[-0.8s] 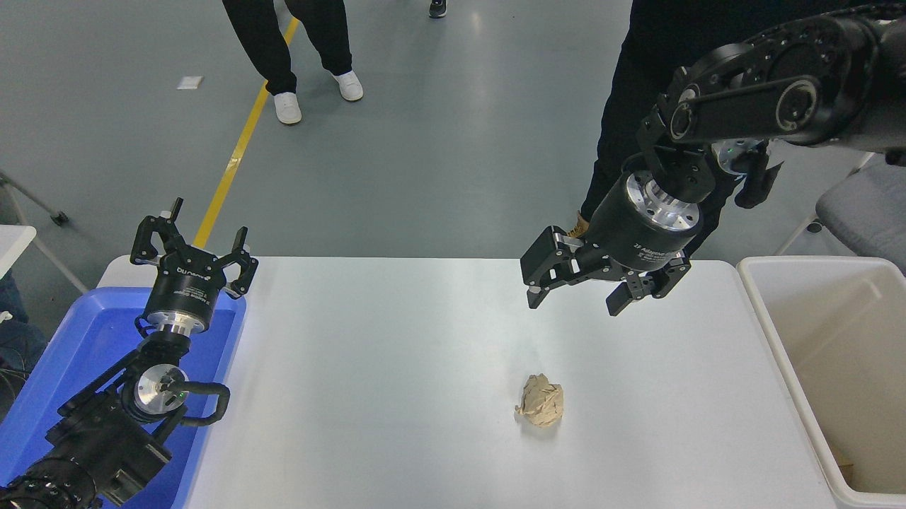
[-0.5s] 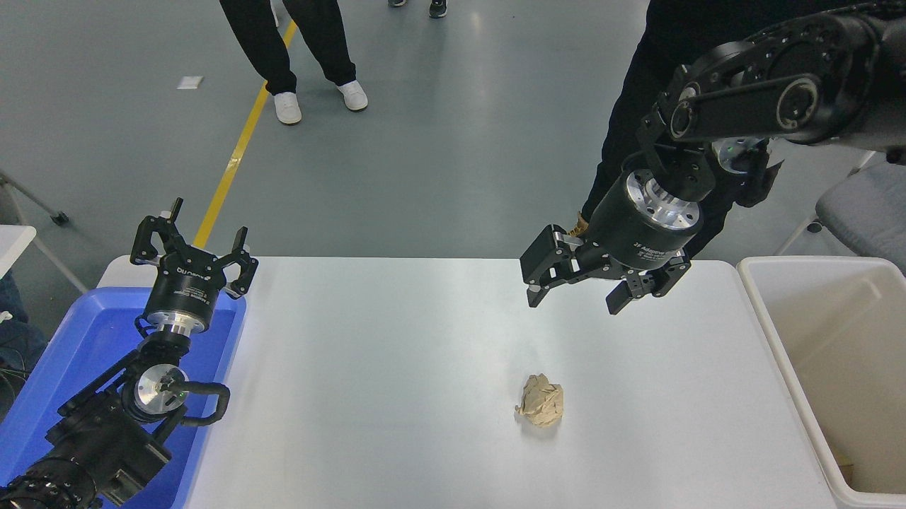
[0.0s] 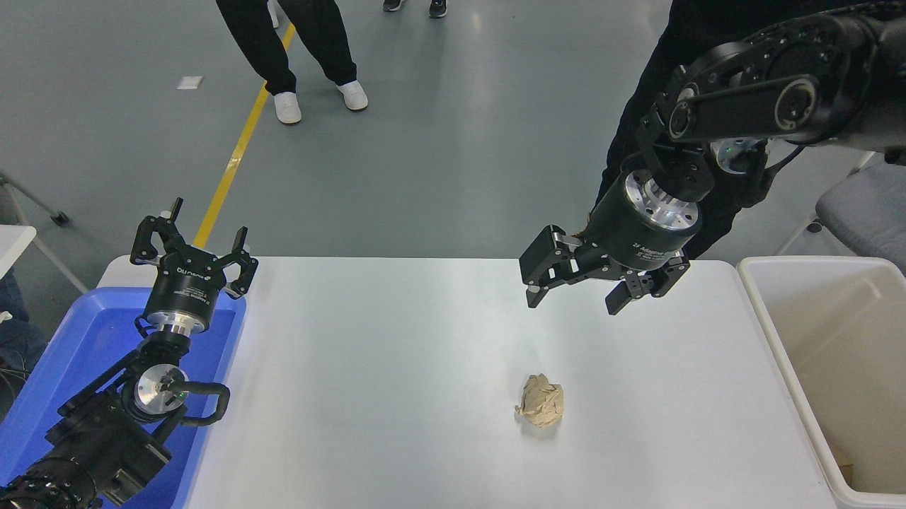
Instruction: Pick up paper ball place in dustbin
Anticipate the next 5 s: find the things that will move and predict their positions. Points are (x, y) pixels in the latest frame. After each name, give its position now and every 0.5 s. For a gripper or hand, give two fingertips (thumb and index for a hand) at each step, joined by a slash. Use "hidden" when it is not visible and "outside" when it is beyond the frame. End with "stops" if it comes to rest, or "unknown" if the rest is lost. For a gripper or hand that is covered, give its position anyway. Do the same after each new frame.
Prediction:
crumpled brown paper ball: (541, 402) (541, 402) (541, 402) (541, 402) (541, 402) (541, 402) (541, 402) (541, 402) (548, 404) (551, 369) (574, 318)
bystander's hand: outside outside outside (786, 17)/(790, 44) (808, 28)/(824, 44) (827, 40)/(851, 49) (835, 44)/(859, 55) stops
robot's right gripper: (537, 304)/(610, 312) (533, 309)/(605, 315) (522, 309)/(592, 315) (520, 320)/(587, 328) (548, 325)/(604, 335) (560, 350)/(614, 360) (543, 377)/(595, 391) (529, 389)/(580, 406) (545, 401)/(568, 406) (556, 375)/(556, 375) (579, 315)/(579, 315)

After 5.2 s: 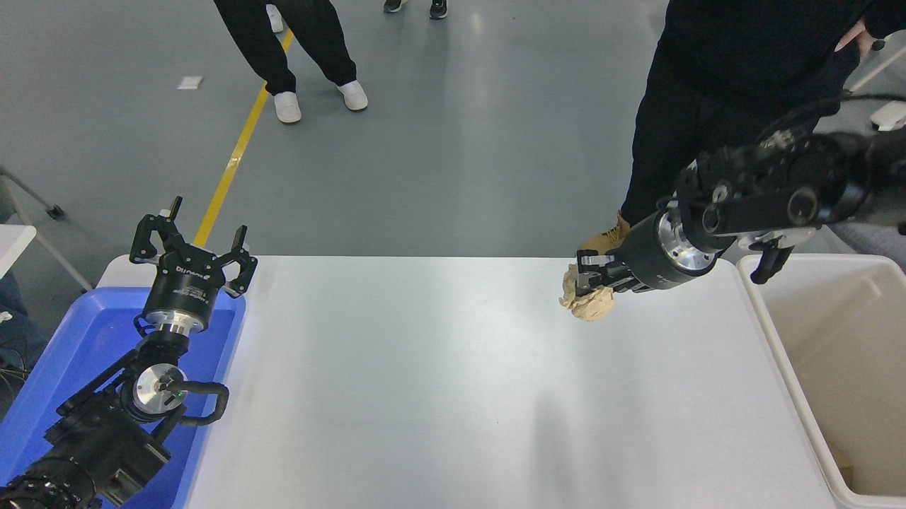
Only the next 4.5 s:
crumpled brown paper ball: (587, 294) (604, 240) (614, 236) (716, 215) (798, 259) (842, 329) (864, 371) (847, 385) hidden hidden
bystander's hand: (835, 49)/(861, 61) outside outside (837, 38)/(859, 47) (832, 25)/(849, 33) (831, 21)/(828, 49) outside (862, 5)/(870, 17) (860, 29)/(862, 46) (757, 79)/(747, 92)
robot's right gripper: (591, 290)/(591, 290) (607, 240)/(607, 240) (617, 237)/(617, 237) (714, 214)/(714, 214) (803, 257)/(803, 257) (847, 332)/(847, 332) (852, 355)/(901, 399) (857, 354)/(901, 401) (873, 303)/outside (799, 177)/(848, 212)

